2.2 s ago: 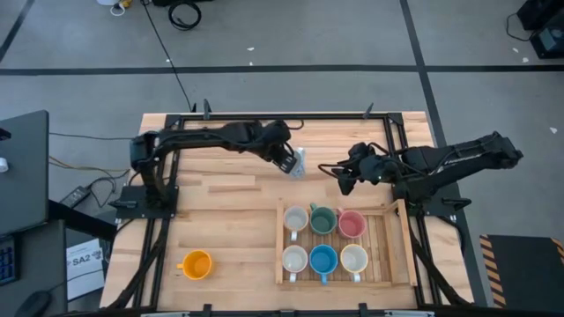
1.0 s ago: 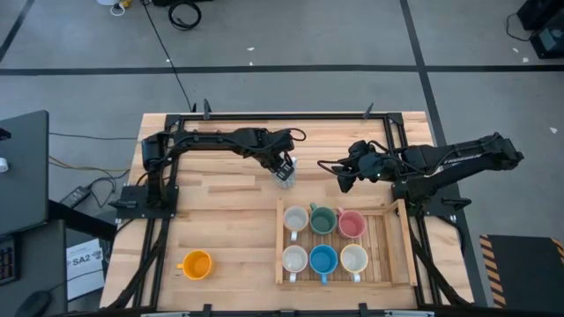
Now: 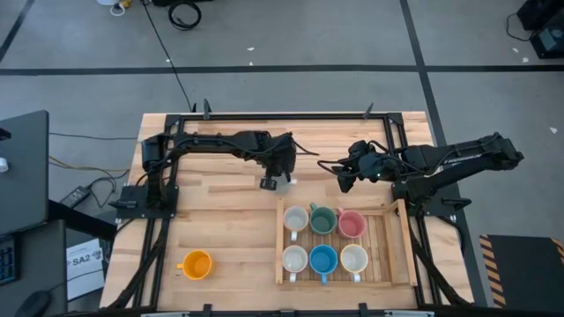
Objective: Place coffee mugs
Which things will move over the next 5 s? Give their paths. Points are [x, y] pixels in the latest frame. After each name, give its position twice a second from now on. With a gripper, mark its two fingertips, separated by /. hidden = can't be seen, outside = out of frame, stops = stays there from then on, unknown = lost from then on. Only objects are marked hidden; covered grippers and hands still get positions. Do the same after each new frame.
robot's left gripper: [283, 169]/[282, 172] [285, 176]/[283, 177] [283, 180]/[281, 182] [284, 180]/[283, 181] [285, 179]/[283, 181] [293, 175]/[288, 181] [298, 169]/[293, 175] [273, 160]/[270, 168] [262, 163]/[260, 170] stops
robot's right gripper: [332, 168]/[338, 162] [331, 175]/[336, 169] [331, 178]/[336, 172] [331, 178]/[336, 172] [331, 178]/[336, 172] [331, 178]/[336, 172] [328, 174]/[332, 169] [312, 166]/[316, 161] [296, 165]/[300, 161] [284, 166]/[289, 161] [283, 174]/[288, 168]

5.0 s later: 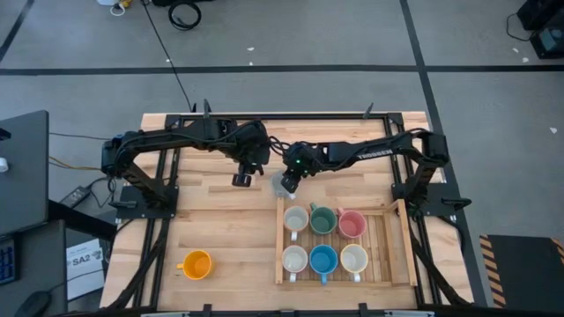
white mug with blue pattern: [283, 184] [284, 183] [285, 183] [295, 179] [317, 171] [342, 192] [364, 230] [389, 250] [388, 255] stops
robot's right gripper: [283, 174]/[288, 168] [287, 176]/[291, 171] [290, 172]/[290, 171] [291, 171]/[292, 171] [318, 160]/[319, 159] [353, 178]/[354, 178] [368, 215]/[369, 214] [395, 240]/[396, 240] [398, 243]/[399, 242] [396, 245]/[397, 245] [391, 243]/[392, 243]

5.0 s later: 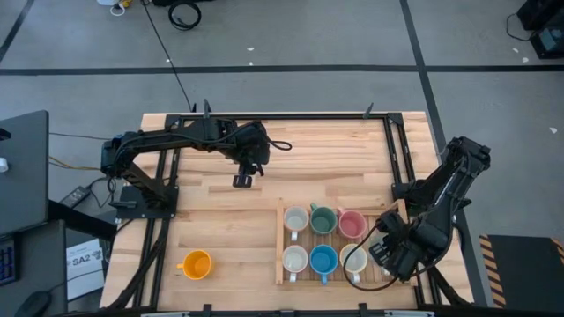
robot's right gripper: [391, 243]/[392, 243] [392, 249]/[393, 248] [389, 251]/[390, 250] [389, 251]/[390, 250] [389, 249]/[390, 249] [385, 245]/[386, 244] [384, 245]/[384, 244] [381, 247]/[382, 246] [381, 249]/[382, 248] stops

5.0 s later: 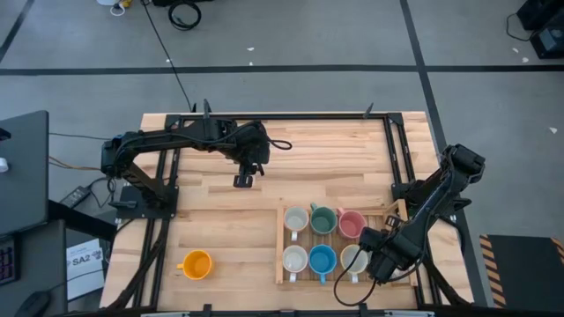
robot's left gripper: [260, 163]/[259, 171] [260, 163]/[259, 171] [260, 163]/[259, 171] [250, 168]/[249, 176] [227, 194]/[225, 202] [208, 225]/[207, 234] [193, 242]/[196, 250] [177, 250]/[183, 256] [182, 254]/[188, 259] [187, 259]/[192, 265] [196, 255]/[196, 256]
robot's right gripper: [380, 252]/[383, 246] [384, 253]/[387, 246] [392, 247]/[395, 239] [364, 229]/[367, 221] [334, 199]/[337, 191] [318, 205]/[319, 197] [316, 205]/[317, 196] [317, 209]/[318, 201] stops

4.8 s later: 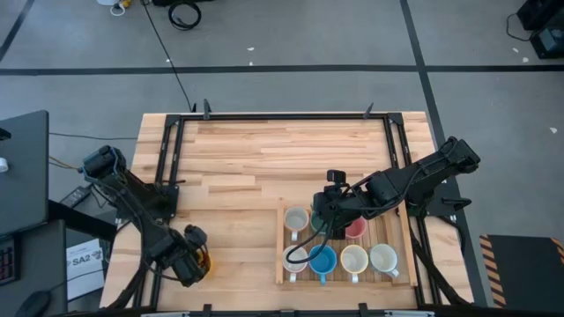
yellow mug: [197, 264] [205, 250] [233, 200] [255, 168] [268, 178] [270, 181] [267, 182] [269, 182] [272, 183] [275, 183] [277, 183]
robot's left gripper: [190, 258]/[192, 261] [204, 239]/[204, 241] [236, 184]/[236, 186] [259, 158]/[258, 159] [275, 168]/[274, 169] [274, 172]/[273, 173] [271, 174]/[270, 175] [274, 174]/[272, 176] [280, 174]/[278, 177] [289, 170]/[285, 175] [288, 170]/[284, 176]
robot's right gripper: [317, 210]/[318, 201] [317, 210]/[318, 201] [317, 210]/[318, 201] [316, 208]/[316, 199] [320, 215]/[320, 206] [333, 215]/[333, 206] [335, 212]/[335, 203] [334, 213]/[333, 204] [334, 213]/[333, 204] [334, 213]/[333, 204] [332, 208]/[332, 199]

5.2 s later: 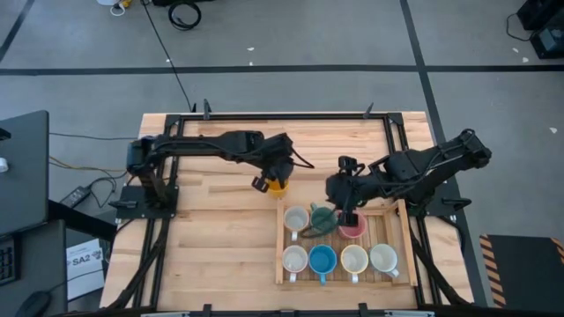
yellow mug: [277, 183] [277, 183] [277, 183] [277, 183] [279, 183] [279, 185] [279, 187] [277, 187] [278, 185] [297, 181] [323, 179]
robot's left gripper: [286, 166]/[282, 173] [250, 165]/[249, 173] [233, 163]/[231, 171] [231, 178]/[229, 186] [233, 185]/[232, 192] stops
robot's right gripper: [328, 201]/[328, 192] [301, 170]/[303, 162] [283, 157]/[286, 150] [278, 170]/[281, 165] [278, 174]/[281, 168] [280, 175]/[283, 169] [280, 175]/[282, 172] [280, 175]/[280, 174] [281, 175]/[281, 174] [287, 166]/[287, 166] [320, 161]/[320, 161]

